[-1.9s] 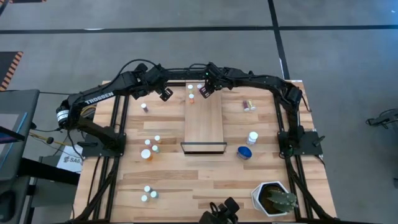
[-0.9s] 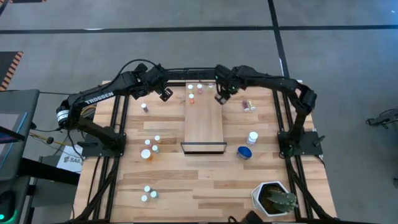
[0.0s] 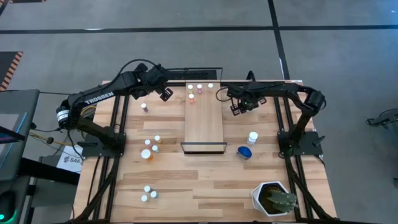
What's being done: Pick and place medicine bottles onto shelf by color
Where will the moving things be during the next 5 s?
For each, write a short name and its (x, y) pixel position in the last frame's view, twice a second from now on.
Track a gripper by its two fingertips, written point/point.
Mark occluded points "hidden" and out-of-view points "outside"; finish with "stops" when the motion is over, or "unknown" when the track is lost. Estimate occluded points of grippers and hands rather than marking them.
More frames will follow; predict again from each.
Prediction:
dark pink bottle with white cap: hidden hidden hidden hidden (225, 111) (217, 116) (212, 118) (211, 118) (211, 118) (213, 106) (214, 91)
robot's left gripper: (158, 77)/(162, 82) (158, 77)/(162, 82) (158, 77)/(162, 82) (170, 84)/(174, 89) (199, 98)/(199, 105) (206, 113)/(204, 120) (208, 110)/(206, 123) (211, 113)/(208, 123) (210, 115)/(209, 120) (212, 114)/(212, 118) (212, 86)/(213, 90)
robot's right gripper: (245, 111)/(251, 108) (243, 108)/(248, 107) (242, 110)/(246, 109) (242, 109)/(246, 107) (232, 115)/(234, 111) (221, 123)/(222, 119) (218, 124)/(218, 119) (217, 124)/(217, 119) (218, 123)/(218, 119) (216, 115)/(215, 106) (231, 102)/(230, 89)

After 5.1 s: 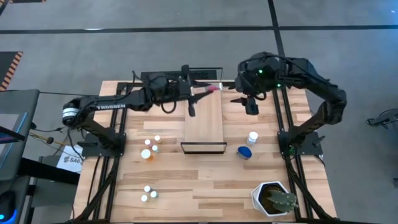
dark pink bottle with white cap: (214, 87) (213, 89) (213, 90) (213, 90) (214, 87) (219, 81) hidden hidden hidden hidden hidden
robot's left gripper: (212, 86)/(212, 90) (211, 89)/(211, 93) (211, 87)/(211, 92) (211, 87)/(211, 92) (211, 85)/(211, 92) (195, 74)/(202, 85) (179, 83)/(186, 93) (173, 83)/(180, 93) stops
robot's right gripper: (230, 102)/(229, 89) (221, 94)/(220, 80) (219, 99)/(217, 85) (217, 96)/(216, 87) (217, 91)/(217, 84) (222, 80)/(223, 75) (217, 89)/(220, 86) (215, 97)/(218, 94) stops

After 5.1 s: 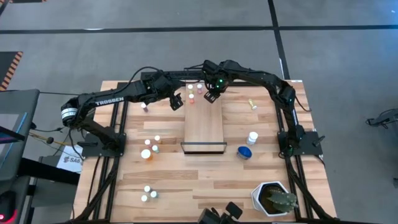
robot's right gripper: (214, 97)/(217, 94) (212, 97)/(217, 93) (211, 95)/(216, 90) (222, 86)/(227, 80) (242, 102)/(248, 99) (249, 110)/(255, 107) (250, 104)/(256, 103) (249, 105)/(255, 104) (249, 104)/(255, 103) (249, 107)/(255, 106) (249, 108)/(252, 107)

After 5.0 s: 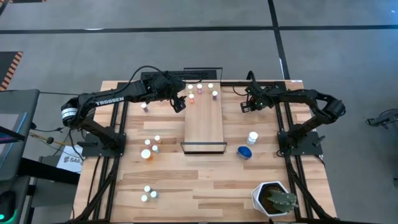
yellow bottle with white cap: hidden hidden hidden (212, 118) (211, 119) (213, 119) (215, 110) (216, 92) (215, 91) stops
robot's left gripper: (180, 86)/(186, 96) (194, 92)/(197, 103) (210, 104)/(208, 118) (213, 111)/(209, 125) (211, 116)/(210, 122) (211, 117)/(210, 122) (212, 100)/(213, 104) (212, 89)/(212, 94) (211, 87)/(212, 91) stops
robot's right gripper: (249, 108)/(252, 107) (243, 109)/(247, 108) (227, 116)/(229, 114) (213, 123)/(213, 119) (212, 124)/(213, 120) (213, 125)/(214, 120) (223, 115)/(224, 105) (220, 94)/(221, 82) (218, 98)/(218, 85) (220, 97)/(220, 83) (225, 94)/(223, 80)

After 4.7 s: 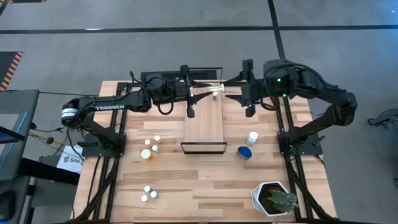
robot's left gripper: (211, 85)/(212, 90) (212, 86)/(212, 91) (212, 86)/(212, 91) (212, 87)/(212, 93) (204, 79)/(208, 92) (169, 87)/(178, 97) (159, 88)/(167, 97) (151, 90)/(158, 100) stops
robot's right gripper: (226, 96)/(225, 82) (221, 96)/(219, 81) (221, 95)/(219, 84) (220, 93)/(219, 87) (223, 88)/(224, 82) (216, 91)/(218, 87) (210, 98)/(212, 95) (206, 100)/(209, 97) stops

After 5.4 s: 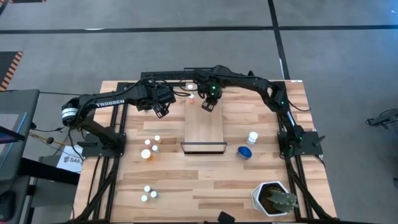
robot's left gripper: (152, 92)/(159, 102) (153, 92)/(160, 102) (153, 92)/(160, 102) (153, 92)/(160, 102) (151, 95)/(157, 106) (141, 104)/(149, 112) (139, 101)/(148, 107) (137, 103)/(146, 108) (141, 105)/(146, 107) (150, 100)/(153, 102) (177, 104)/(179, 107)
robot's right gripper: (213, 104)/(215, 101) (218, 106)/(220, 103) (216, 108)/(219, 102) (217, 107)/(220, 102) (220, 99)/(223, 93) (232, 107)/(235, 102) (232, 107)/(235, 102) stops

